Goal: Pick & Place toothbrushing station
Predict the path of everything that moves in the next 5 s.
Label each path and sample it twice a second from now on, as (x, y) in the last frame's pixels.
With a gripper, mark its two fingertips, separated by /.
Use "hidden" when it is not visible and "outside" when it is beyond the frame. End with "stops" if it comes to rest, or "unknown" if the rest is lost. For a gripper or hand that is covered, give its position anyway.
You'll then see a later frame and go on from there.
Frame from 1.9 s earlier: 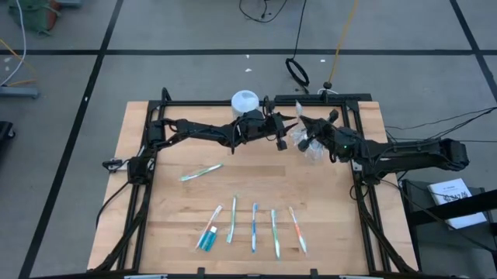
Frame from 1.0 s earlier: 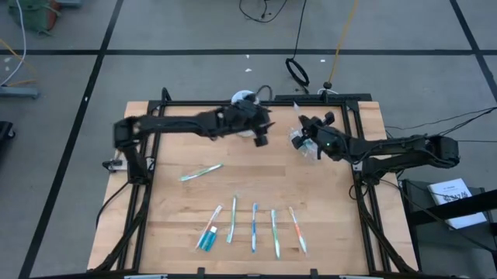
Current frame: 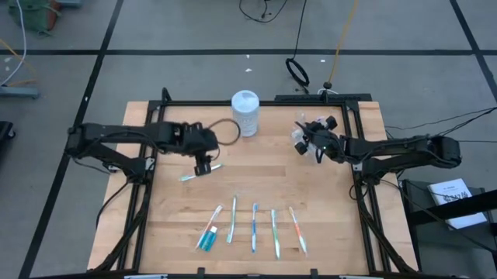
robot's left gripper: (210, 147)/(212, 157) (201, 161)/(201, 171) (206, 160)/(207, 170) (207, 160)/(208, 170) (207, 160)/(208, 170) (207, 160)/(208, 170) (208, 164)/(208, 174) (215, 168)/(214, 178) (217, 164)/(217, 174) (223, 163)/(223, 174) (226, 163)/(226, 173)
robot's right gripper: (301, 126)/(304, 123) (301, 125)/(306, 121) (301, 124)/(306, 121) (303, 124)/(308, 122) (303, 127)/(308, 122) (295, 130)/(298, 124) (278, 163)/(279, 156) (269, 189)/(268, 181) (296, 216)/(299, 211) (296, 221)/(299, 217) (292, 225)/(294, 221)

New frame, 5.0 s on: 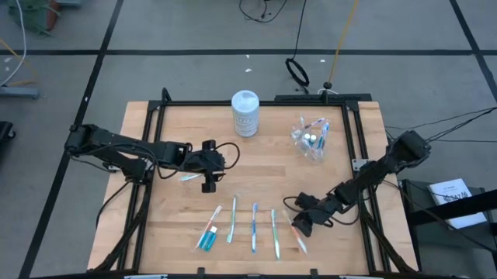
orange and white toothbrush: (295, 232) (292, 231) (298, 194) (314, 150) (324, 137) (321, 141) (318, 145) (316, 146) (317, 145) stops
robot's right gripper: (292, 225)/(294, 221) (289, 225)/(289, 225) (289, 196)/(289, 196) (314, 145)/(314, 145) (325, 134)/(325, 134) (320, 140)/(320, 140) (315, 148)/(315, 148) (316, 145)/(319, 143) (318, 139)/(325, 134) (314, 148)/(319, 142) (289, 172)/(293, 164)

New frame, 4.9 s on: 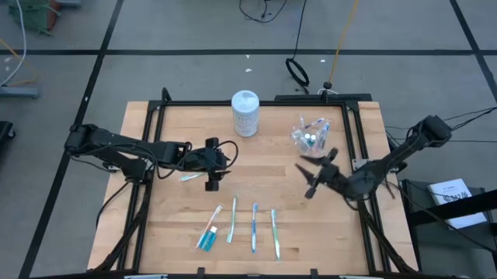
green and white toothbrush: (201, 172) (201, 172) (201, 172) (201, 172) (206, 170) (226, 170) (251, 168) (259, 157) (262, 153) (262, 150) (264, 149)
robot's left gripper: (230, 160)/(230, 171) (219, 159)/(219, 170) (204, 164)/(195, 166) (212, 171)/(203, 171) (210, 171)/(205, 169) (222, 169)/(220, 169) (256, 165)/(255, 167) (263, 152)/(263, 153) (265, 149)/(265, 150) (264, 146)/(264, 148) (262, 142)/(262, 148)
robot's right gripper: (296, 164)/(300, 157) (275, 176)/(277, 168) (273, 177)/(275, 170) (273, 177)/(275, 170) (273, 178)/(275, 170) (273, 178)/(275, 170) (272, 172)/(274, 165) (271, 161)/(273, 153) (265, 154)/(266, 146) (265, 148)/(265, 147) (265, 144)/(265, 144)

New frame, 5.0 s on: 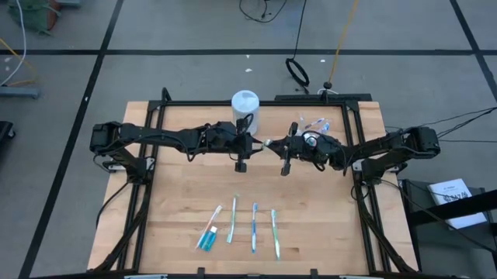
green and white toothbrush: (264, 149) (286, 130) (302, 119) (303, 116) (300, 120) (301, 122) (302, 124) (302, 126) (301, 124) (302, 119) (300, 119)
robot's left gripper: (262, 142)/(262, 148) (256, 124)/(258, 136) (251, 115)/(254, 127) (250, 113)/(253, 124) (251, 113)/(254, 124) (251, 113)/(254, 125) (251, 113)/(254, 125) (251, 113)/(254, 125) (251, 113)/(255, 124) (258, 120)/(260, 132) (258, 119)/(260, 132)
robot's right gripper: (265, 144)/(265, 144) (294, 116)/(294, 116) (303, 110)/(304, 110) (305, 107)/(305, 107) (300, 116)/(300, 116) (303, 119)/(303, 119) (305, 120)/(305, 120) (310, 126)/(310, 126) (307, 124)/(307, 124) (308, 122)/(312, 119) (306, 121)/(309, 116)

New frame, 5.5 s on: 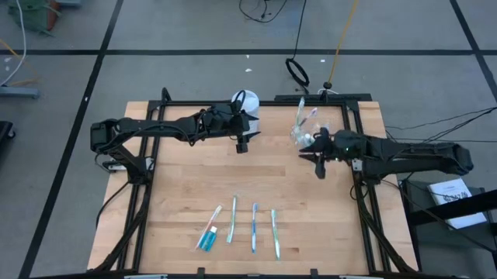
white toothbrush: (297, 136) (297, 136) (297, 136) (297, 136) (297, 136) (297, 136) (297, 136) (297, 136) (298, 136) (299, 135) (301, 127)
robot's right gripper: (299, 155)/(300, 151) (302, 137)/(305, 131) (300, 135)/(301, 132) (311, 142)/(313, 139) (321, 142)/(323, 139) (325, 135)/(328, 132) (331, 119)/(340, 114) (292, 139)/(294, 132) (295, 150)/(295, 150) (296, 128)/(296, 128) (305, 110)/(305, 110)

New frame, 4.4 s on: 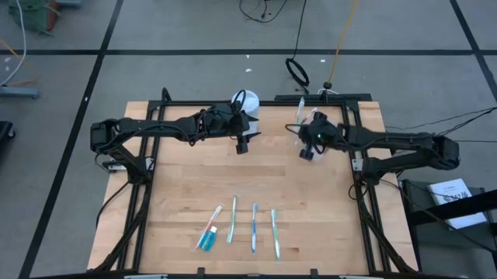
orange and white toothbrush: (208, 227) (208, 227) (208, 227) (208, 227) (208, 227) (208, 225) (207, 223) hidden (260, 143) (282, 118) (294, 115)
white toothbrush: (299, 136) (301, 129) (302, 124) (303, 122) stops
robot's left gripper: (258, 120)/(260, 132) (258, 121)/(260, 133) (256, 123)/(257, 135) (241, 150)/(242, 161) (218, 183)/(223, 192) (209, 207)/(215, 216) (209, 206)/(213, 213) (231, 168)/(232, 168) (268, 130)/(269, 131) (281, 106)/(281, 107) (295, 113)/(296, 113)
robot's right gripper: (298, 133)/(298, 133) (305, 110)/(305, 110) (302, 114)/(302, 114) (291, 141)/(291, 141) (291, 139)/(291, 139) (291, 139)/(291, 139) (291, 139)/(291, 139) (290, 137)/(290, 137) (297, 140)/(297, 140) (309, 141)/(309, 141) (308, 132)/(308, 132)

